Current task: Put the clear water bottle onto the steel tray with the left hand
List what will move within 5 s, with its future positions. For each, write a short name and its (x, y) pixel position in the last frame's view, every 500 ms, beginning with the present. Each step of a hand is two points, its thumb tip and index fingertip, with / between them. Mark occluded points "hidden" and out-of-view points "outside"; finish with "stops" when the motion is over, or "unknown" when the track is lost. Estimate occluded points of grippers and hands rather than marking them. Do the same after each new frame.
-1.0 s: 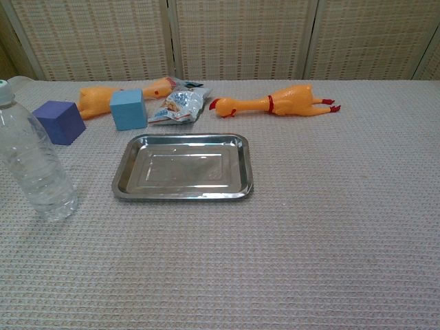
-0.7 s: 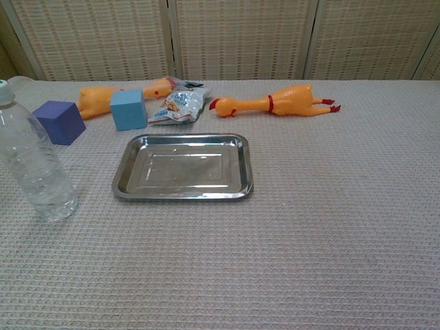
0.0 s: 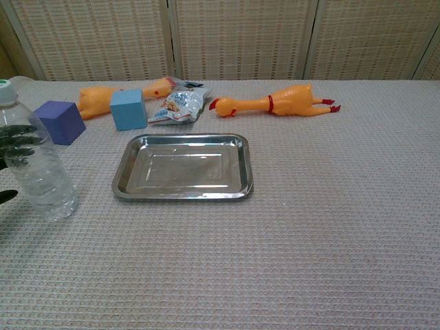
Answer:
clear water bottle: (34, 157) (41, 154) (36, 155) (25, 129) (34, 100) (49, 84) (38, 115) (0, 95) (27, 97) (88, 92) (160, 112)
left robot hand: (17, 192)/(36, 128) (41, 181)/(54, 122) (42, 173)/(53, 129) (29, 145)/(37, 103) (38, 112)/(45, 69) (56, 101)/(66, 52) (45, 140)/(56, 93) outside (31, 113)/(38, 70) (98, 113)/(104, 72) (165, 132)/(173, 93)

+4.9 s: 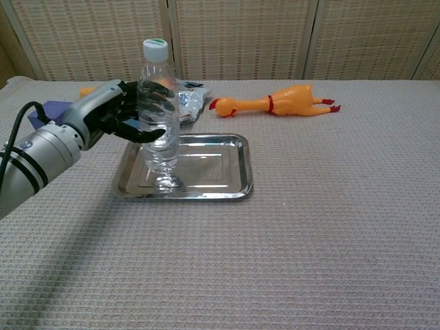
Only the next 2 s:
clear water bottle: (159, 111) (164, 119) (164, 122) (162, 122) (157, 122)
left robot hand: (165, 131)/(173, 93) (168, 140)/(173, 92) (168, 145)/(171, 91) (164, 144)/(168, 87) (97, 145)/(107, 83)

